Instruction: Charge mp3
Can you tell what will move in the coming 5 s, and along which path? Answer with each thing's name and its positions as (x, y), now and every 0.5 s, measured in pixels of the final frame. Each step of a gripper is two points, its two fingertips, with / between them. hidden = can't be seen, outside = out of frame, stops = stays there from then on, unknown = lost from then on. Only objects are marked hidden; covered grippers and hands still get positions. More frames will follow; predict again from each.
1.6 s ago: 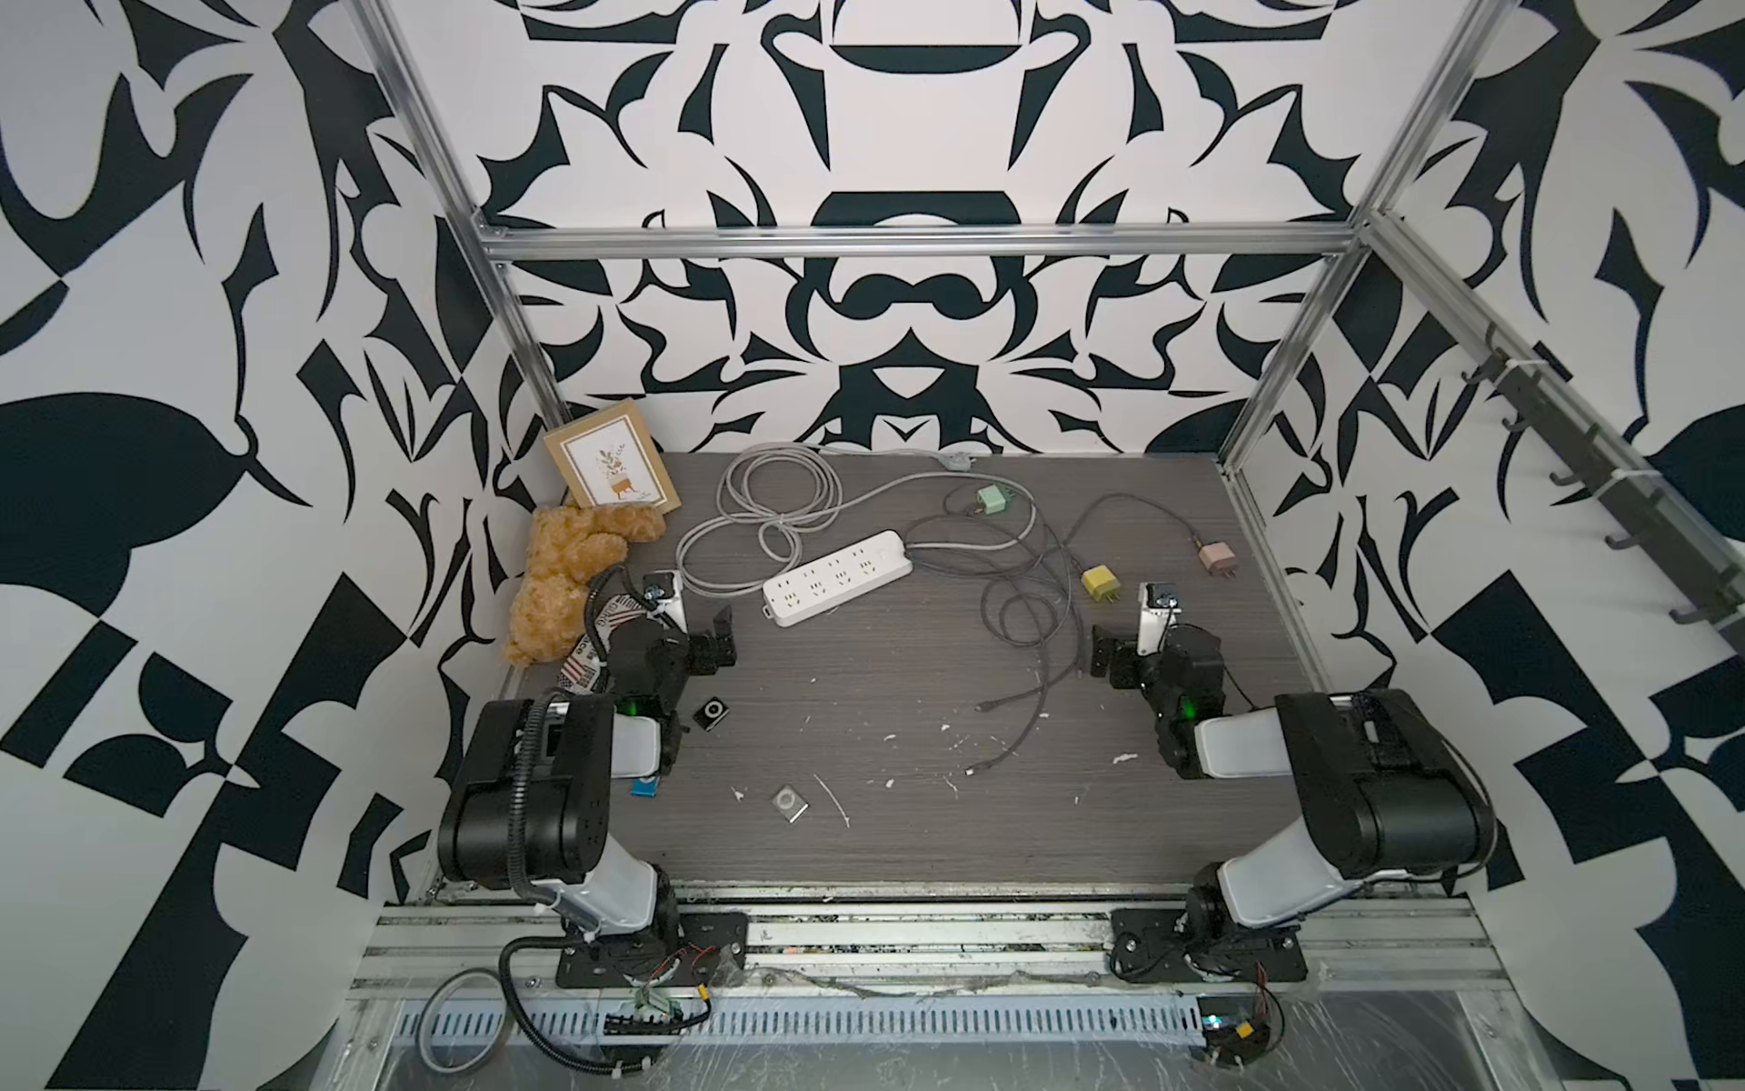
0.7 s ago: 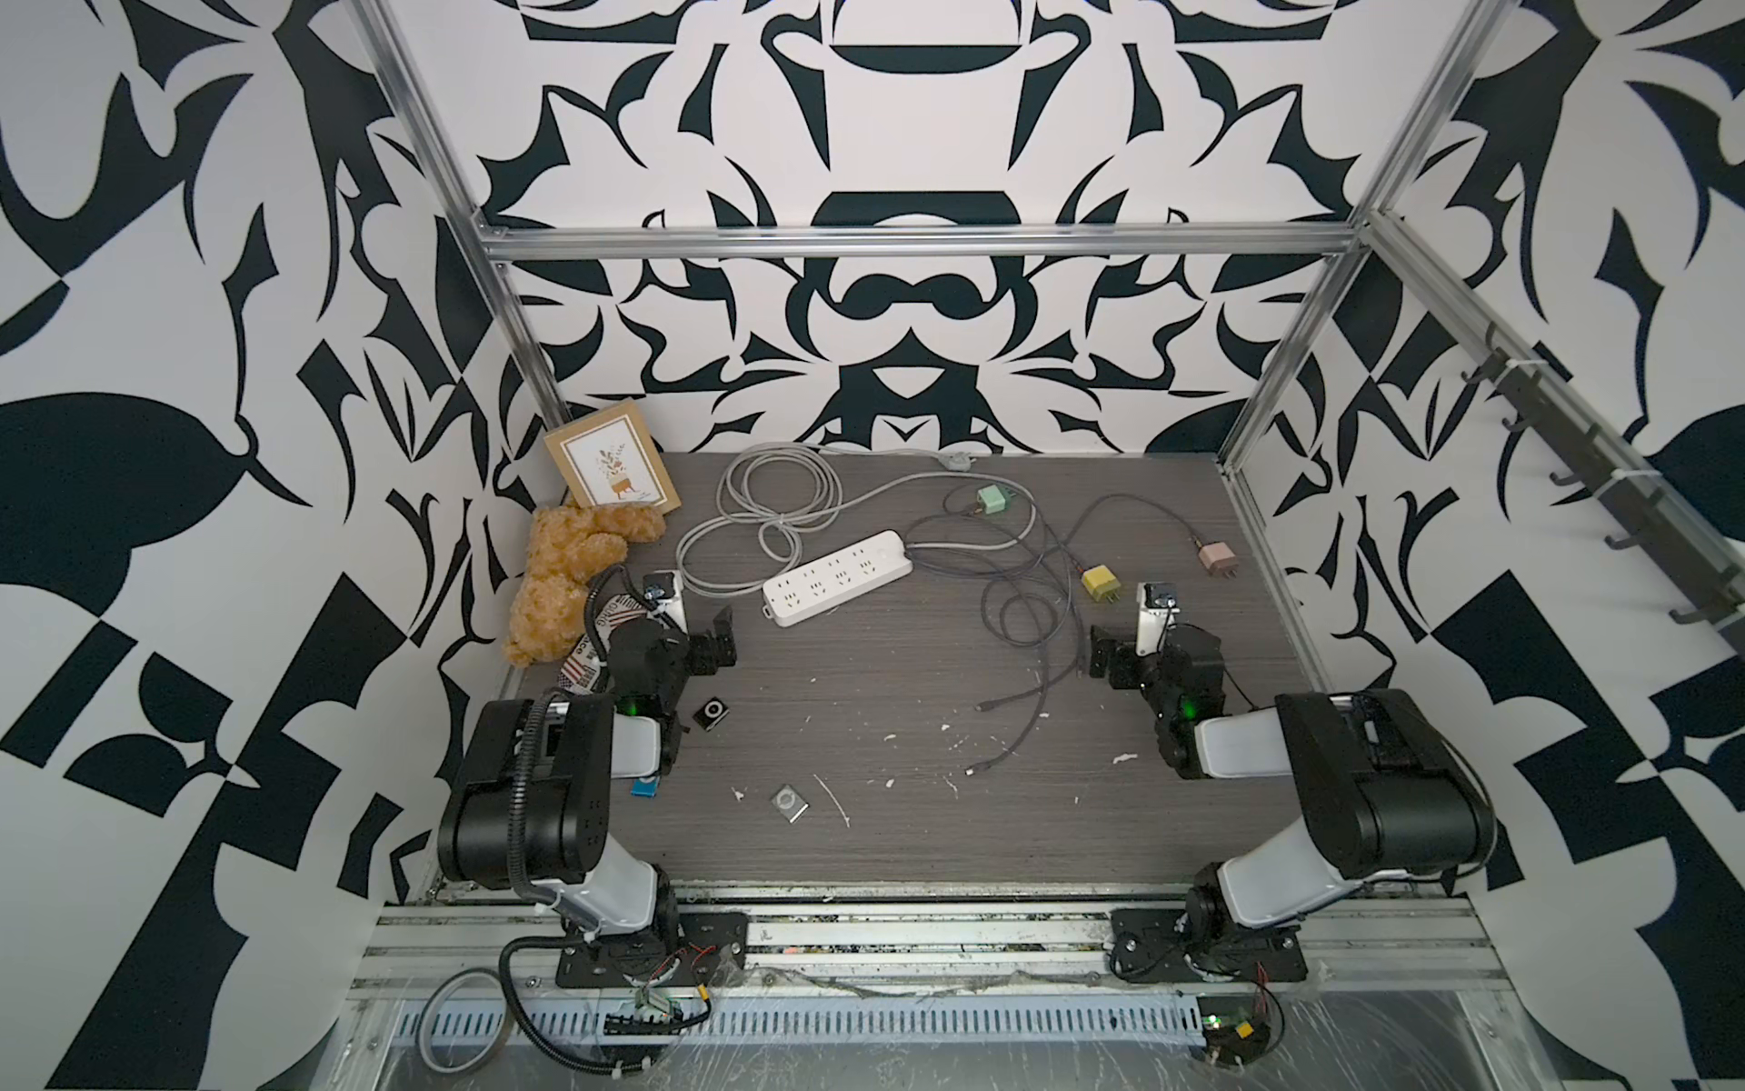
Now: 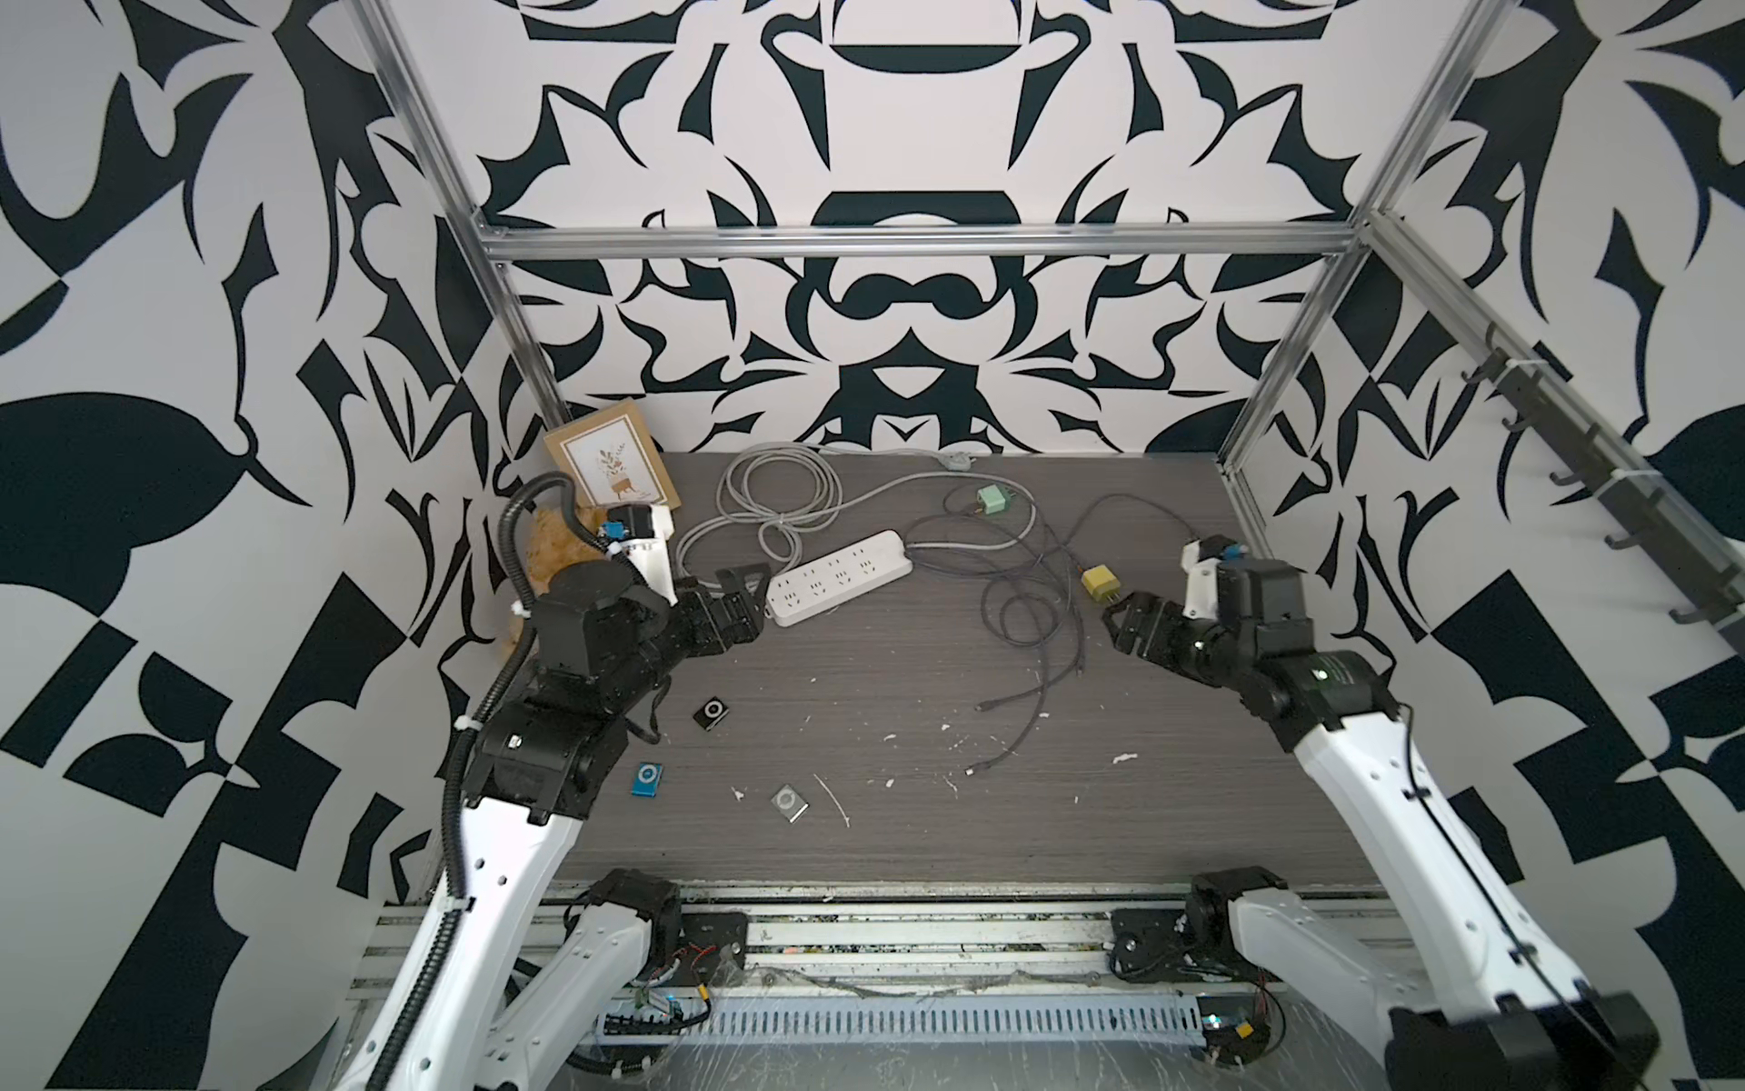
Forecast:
robot's left gripper: (698, 579)/(767, 566) (751, 704)/(819, 682) (764, 845)/(833, 813) (771, 849)/(818, 814) (773, 825)/(812, 799) (776, 800)/(807, 782) (781, 793)/(807, 779) (779, 771)/(818, 749) (784, 677)/(836, 657) (770, 671)/(826, 657) (788, 649)/(842, 638)
robot's right gripper: (1104, 611)/(1158, 633) (1016, 722)/(1071, 734) (981, 726)/(1035, 730) (970, 727)/(1022, 729) (971, 731)/(1021, 732) (972, 736)/(1021, 737) (970, 736)/(1017, 736) (1007, 746)/(1055, 751) (1084, 583)/(1131, 589) (1075, 577)/(1117, 573) (1109, 564)/(1133, 564)

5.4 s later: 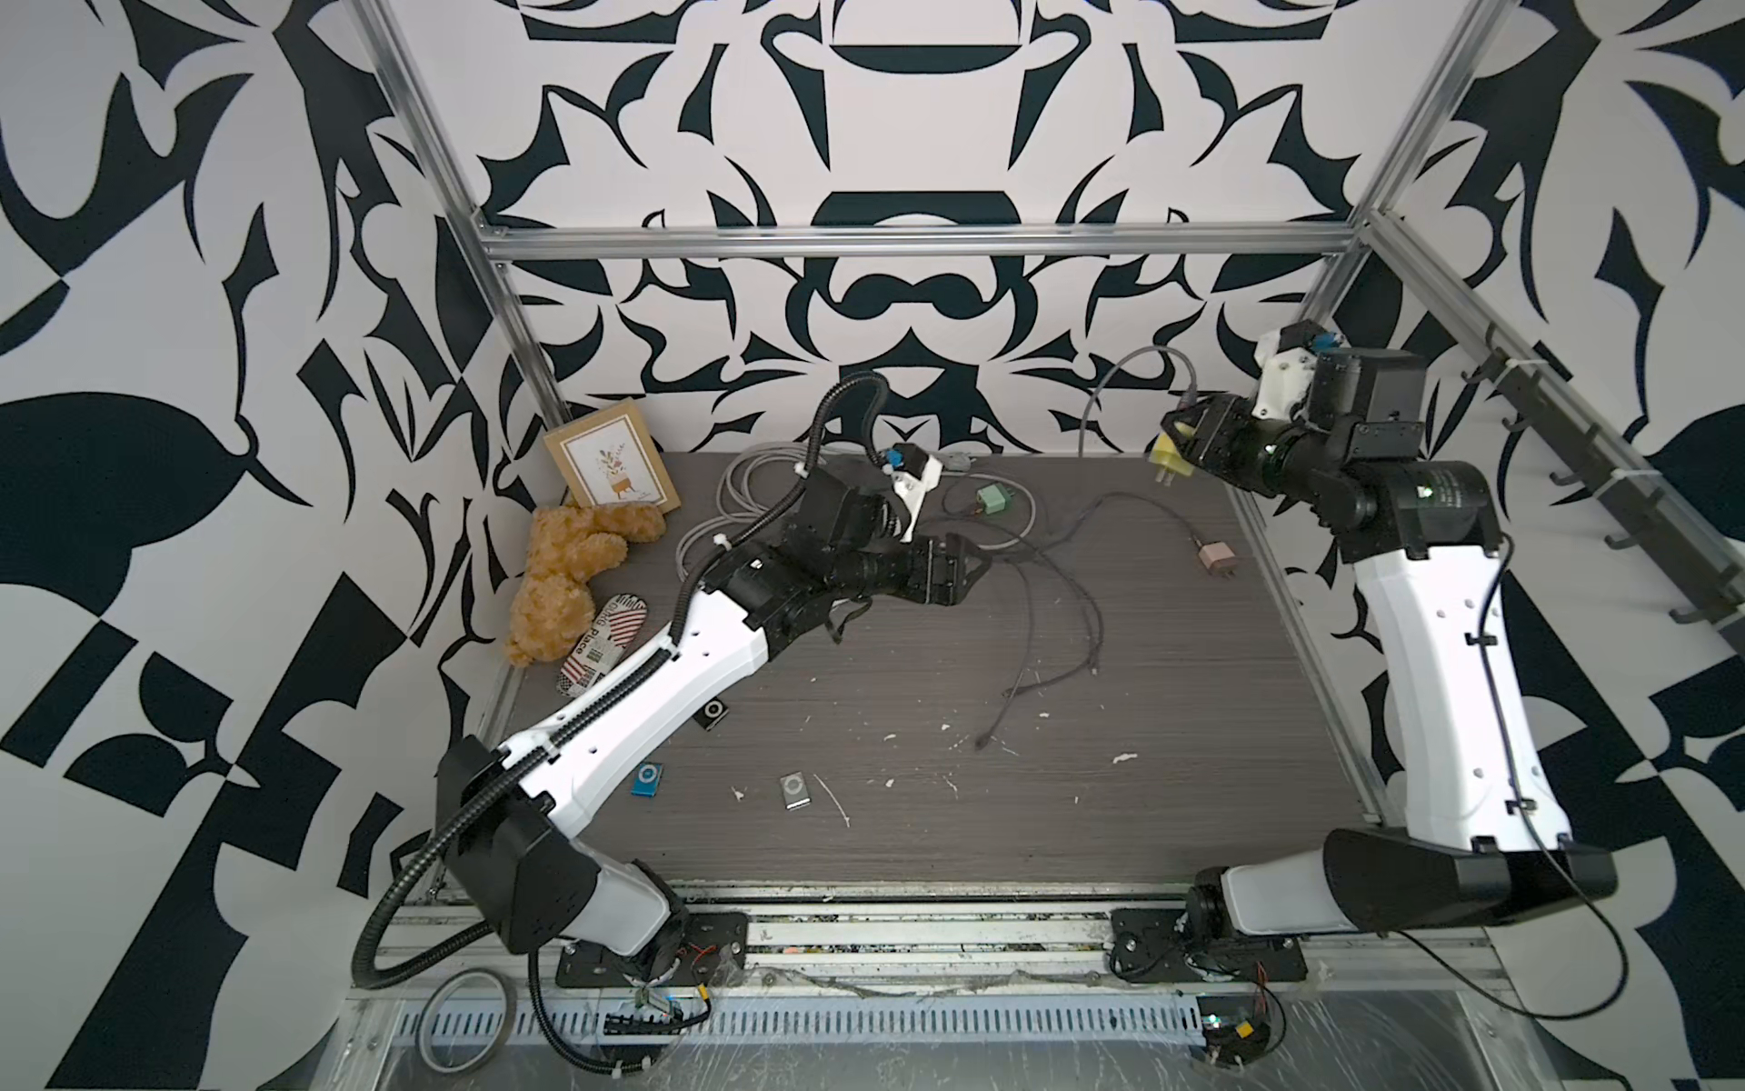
yellow charger plug: (1172, 450) (1066, 458) (1077, 420) (1082, 412) (1077, 413) (1082, 467) (1061, 552) (1020, 567) (1014, 580) (1012, 592) (1012, 597)
grey charging cable: (1063, 559) (1044, 581) (1036, 551) (1031, 545) (1025, 539) (1023, 555) (1018, 600) (1014, 614) stops
robot's left gripper: (935, 554)/(989, 564) (1019, 462)/(1075, 478) (969, 443)/(1024, 448) (964, 497)/(1015, 501) (1012, 445)/(1021, 447) (1010, 448)/(1037, 453) (901, 602)/(961, 602) (974, 613)/(1036, 628) (991, 588)/(1024, 604) (1007, 599)/(1020, 610) (1005, 598)/(1016, 616)
robot's right gripper: (1166, 417)/(1189, 429) (1056, 430)/(1075, 443) (1079, 390)/(1096, 405) (1091, 379)/(1106, 394) (1076, 374)/(1090, 389) (1097, 429)/(1112, 445) (1059, 539)/(1076, 558) (1020, 540)/(1039, 556) (1005, 559)/(1026, 573) (1001, 566)/(1023, 577) (994, 573)/(1023, 587)

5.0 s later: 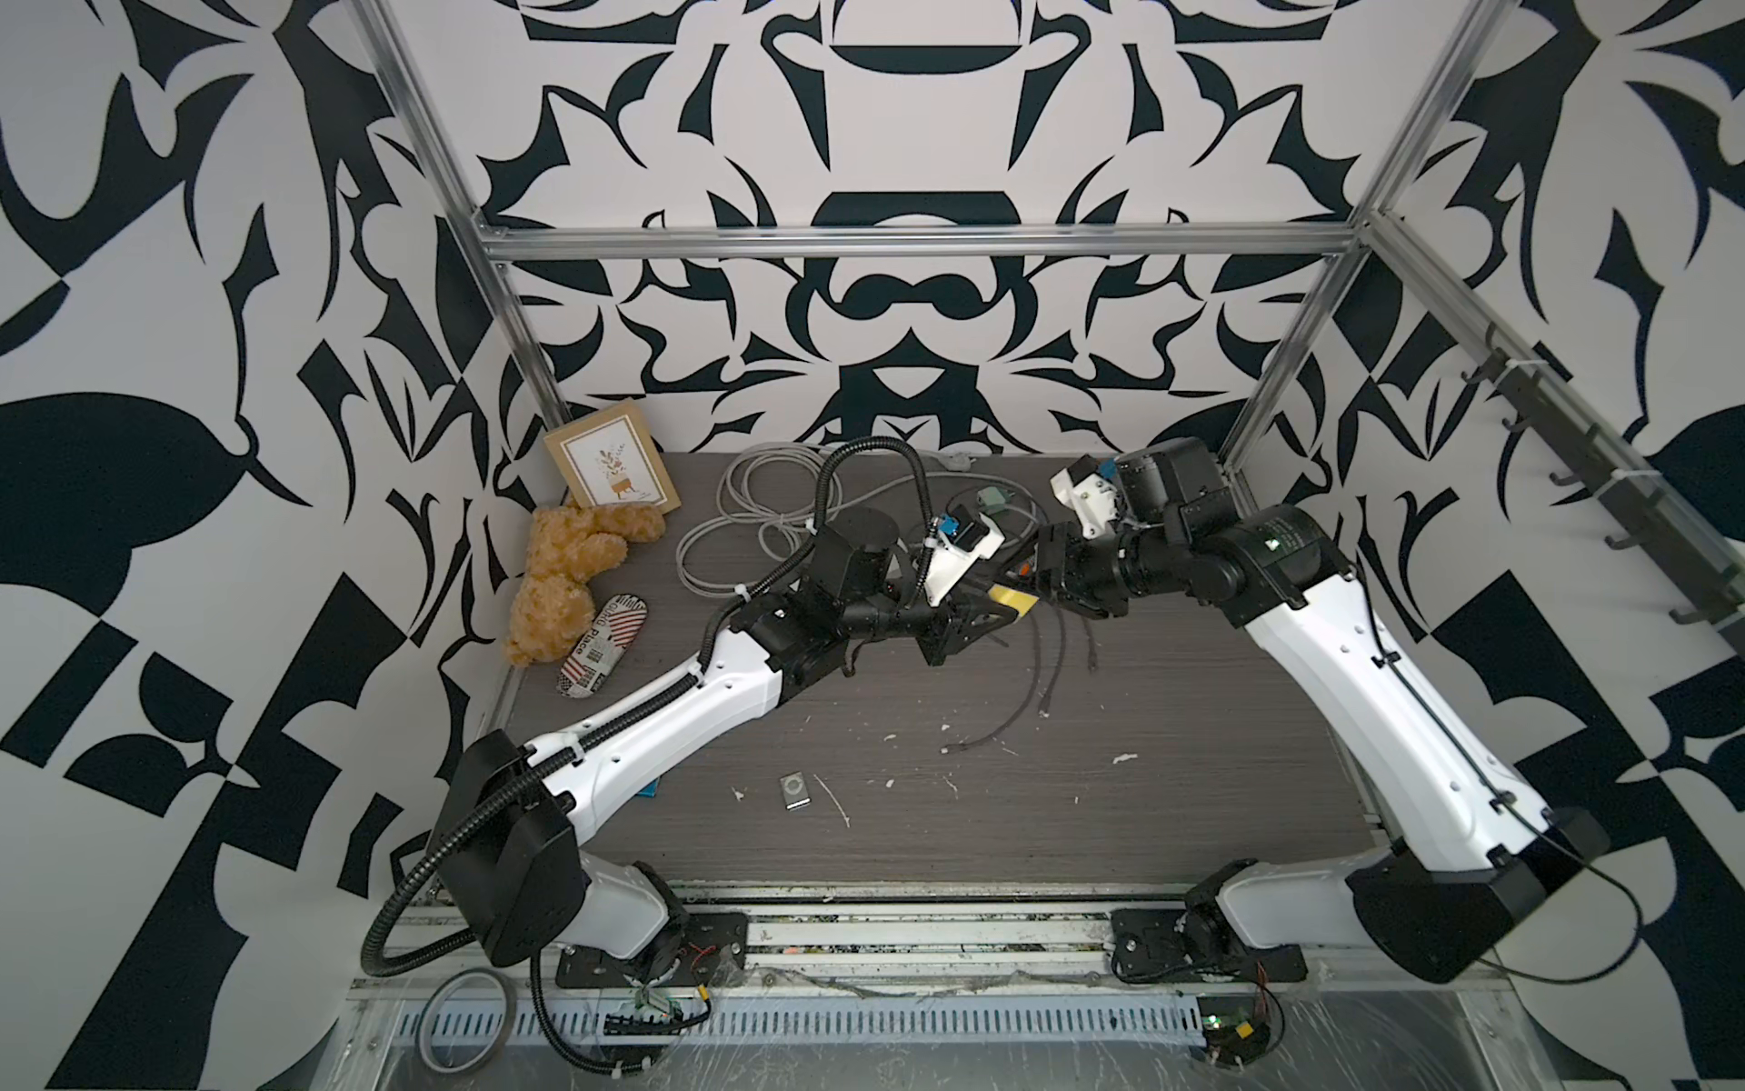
yellow charger plug: (1012, 597) (1012, 597) (929, 593) (846, 590) (780, 586) hidden hidden hidden hidden hidden hidden
grey charging cable: (1012, 619) (1012, 619) (979, 625) (947, 631) (921, 636) stops
robot's left gripper: (1005, 598)/(1016, 616) (1005, 597)/(1016, 616) (926, 571)/(982, 614) (708, 707)/(780, 680) (654, 736)/(729, 698) (643, 742)/(719, 704) (630, 750)/(706, 711) stops
robot's right gripper: (994, 573)/(1023, 587) (996, 579)/(1017, 589) (996, 573)/(1020, 583) (848, 495)/(872, 497) (772, 568)/(794, 565) stops

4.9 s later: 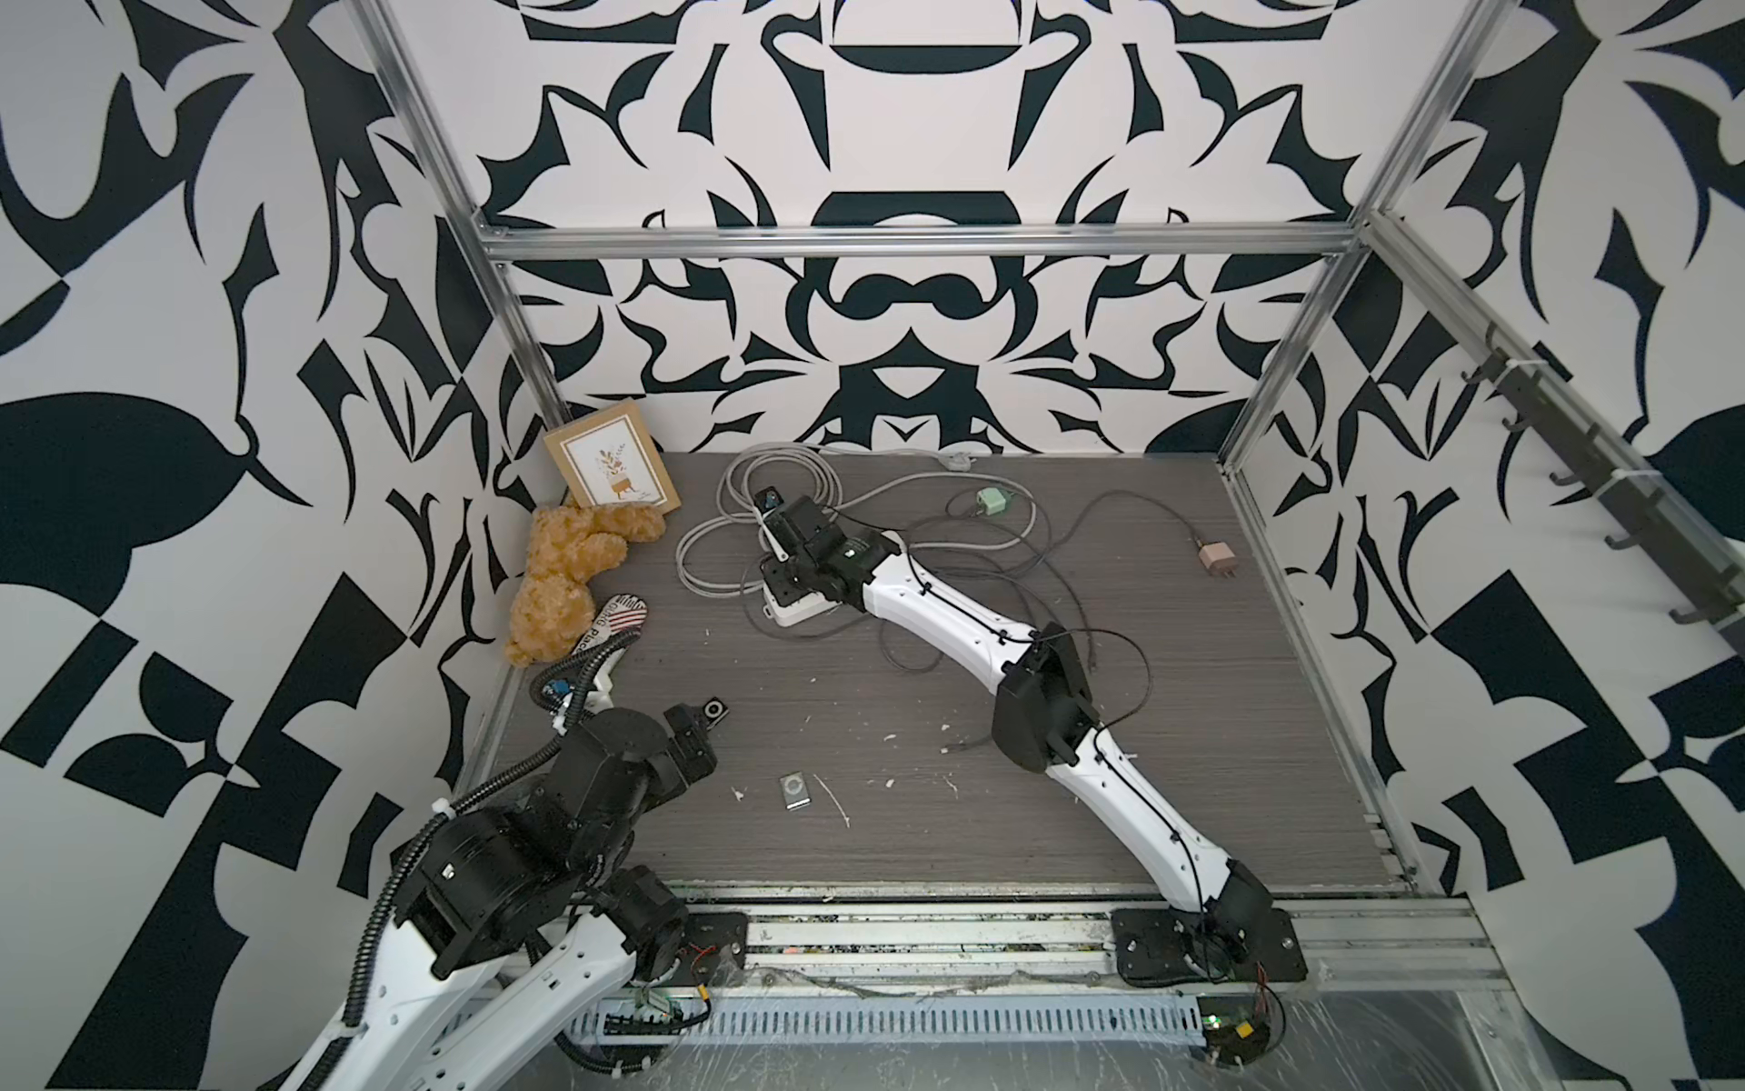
robot's left gripper: (625, 752)/(702, 714) (625, 753)/(703, 715) (626, 753)/(704, 717) (629, 751)/(707, 715) (657, 739)/(733, 706) (657, 742)/(733, 710) (684, 714)/(763, 690) (704, 690)/(776, 663) (706, 676)/(773, 641) (711, 665)/(773, 626) (720, 658)/(780, 619)
robot's right gripper: (762, 568)/(784, 556) (762, 560)/(784, 549) (761, 561)/(783, 551) (766, 564)/(788, 555) (763, 567)/(786, 559) (764, 570)/(786, 559) (773, 573)/(794, 562) (774, 573)/(796, 564) (777, 572)/(800, 565) (783, 590)/(817, 582) (790, 614)/(840, 609)

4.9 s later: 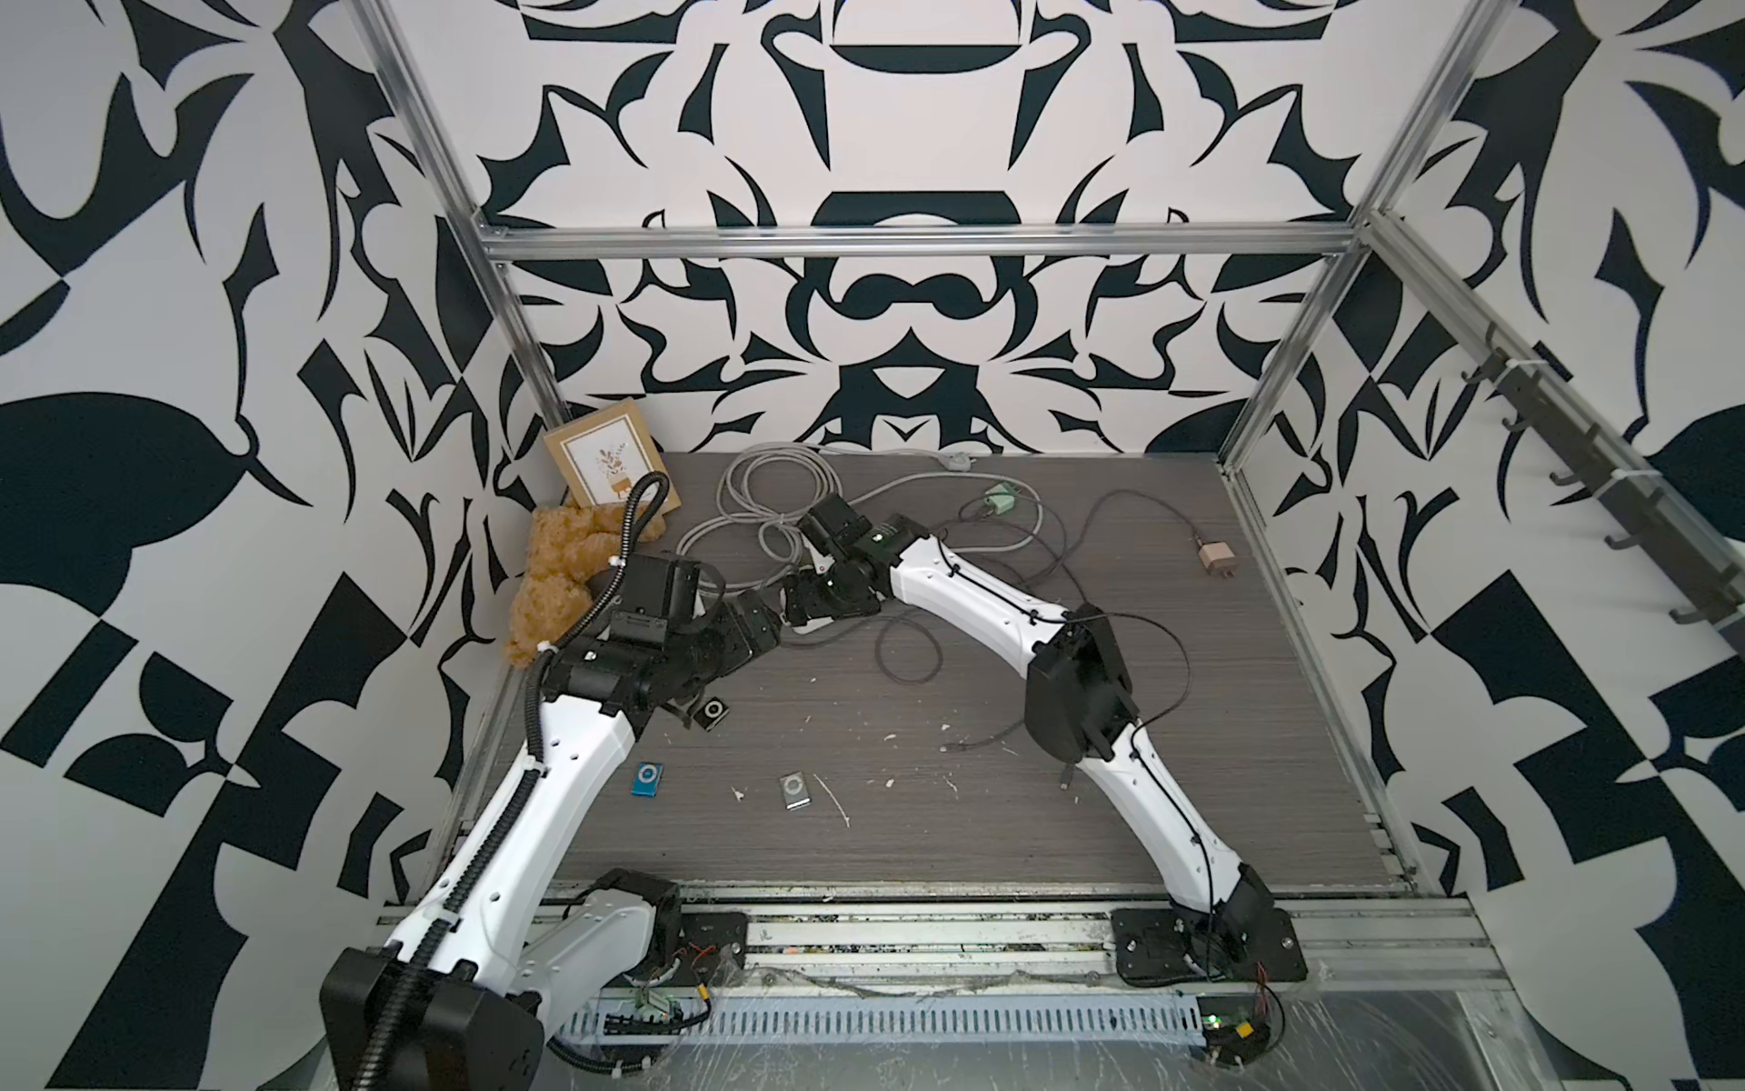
robot's left gripper: (716, 660)/(777, 621) (751, 627)/(792, 603) (747, 612)/(784, 589) (752, 611)/(786, 588) (752, 601)/(784, 577) (756, 602)/(786, 579) (756, 602)/(785, 580) (756, 610)/(784, 589) (753, 622)/(782, 600) (757, 599)/(791, 571) (745, 611)/(779, 582)
robot's right gripper: (782, 608)/(831, 601) (836, 594)/(862, 597) (811, 584)/(834, 593) (801, 574)/(826, 585) (792, 553)/(818, 566) (797, 568)/(819, 579) stops

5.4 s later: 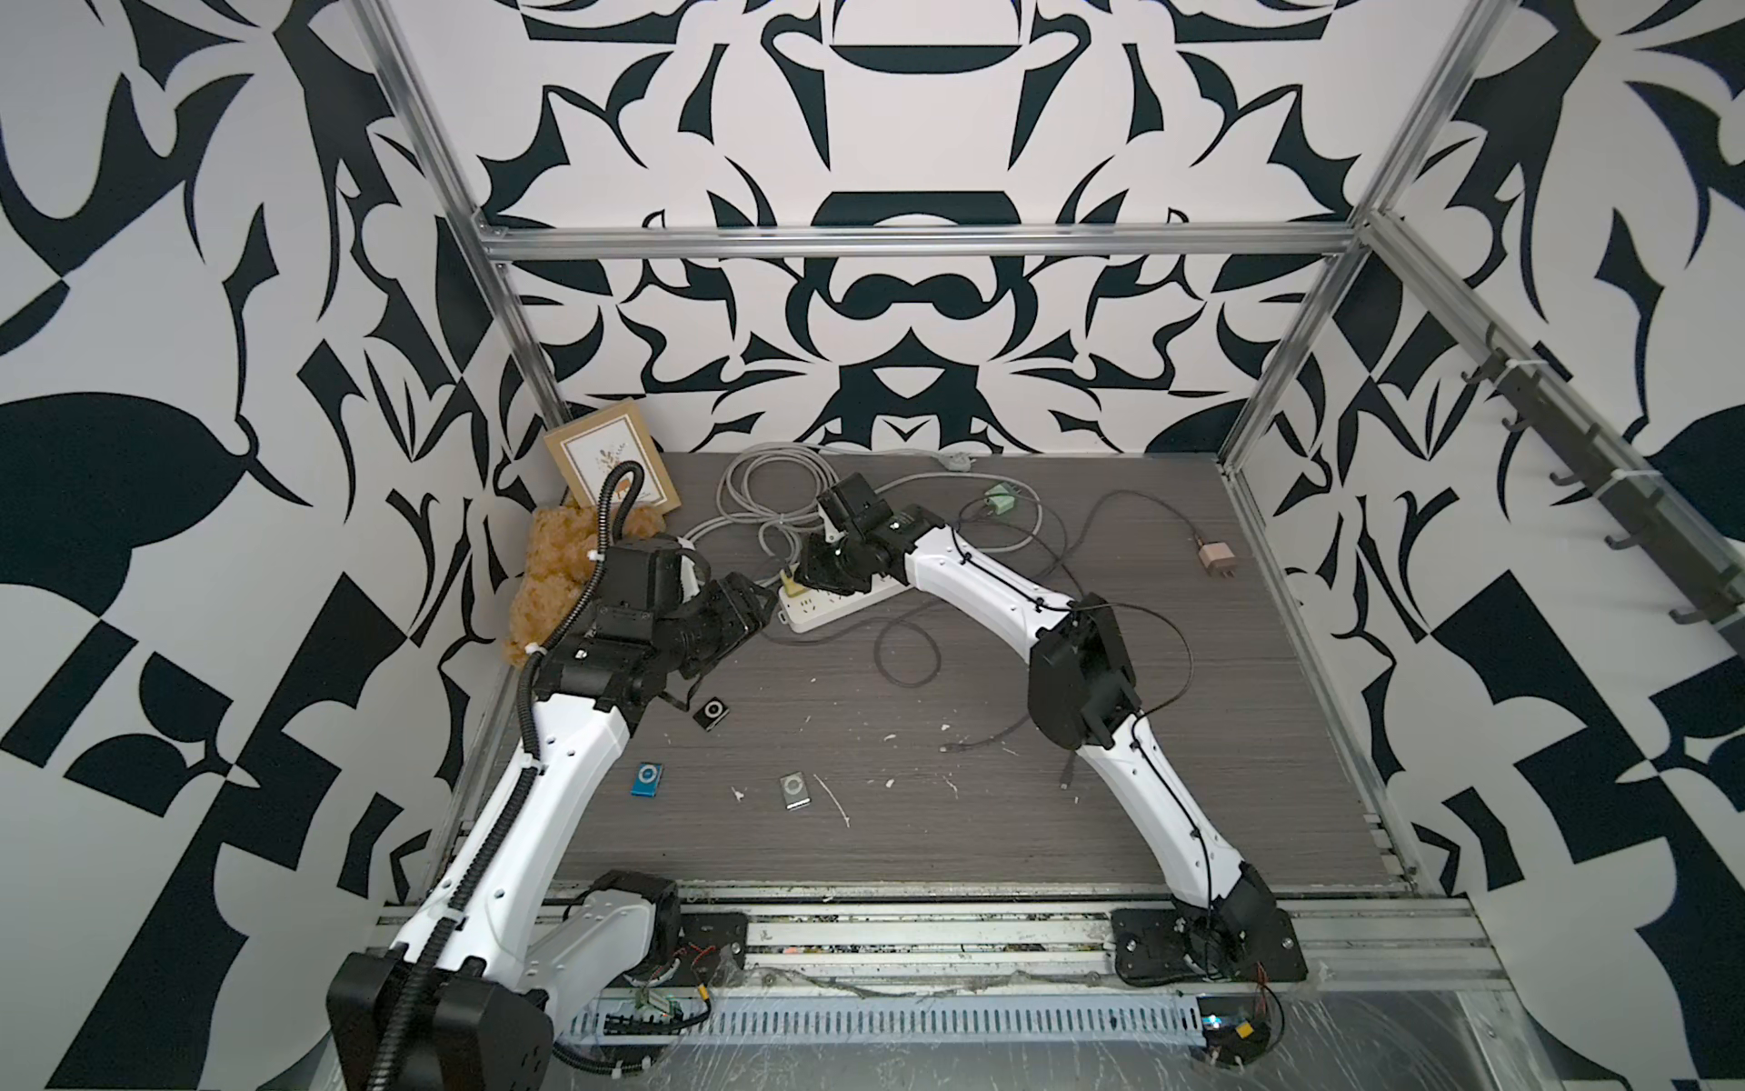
robot's left gripper: (739, 627)/(774, 598) (725, 618)/(766, 585) (799, 615)/(850, 611) (947, 731)/(972, 762) (954, 735)/(971, 769) (944, 741)/(955, 769) (956, 745)/(962, 760) (955, 748)/(958, 755) (985, 722)/(988, 729) (996, 728)/(999, 735) (956, 674)/(1003, 713)
robot's right gripper: (794, 573)/(810, 577) (796, 571)/(827, 579) (955, 602)/(998, 605) (1042, 673)/(1085, 677) (1041, 682)/(1082, 687) (1038, 682)/(1078, 689) (1040, 687)/(1080, 696) (1050, 719)/(1081, 740) (1030, 712)/(1043, 745) (1005, 698)/(1014, 722) (996, 663)/(997, 663)

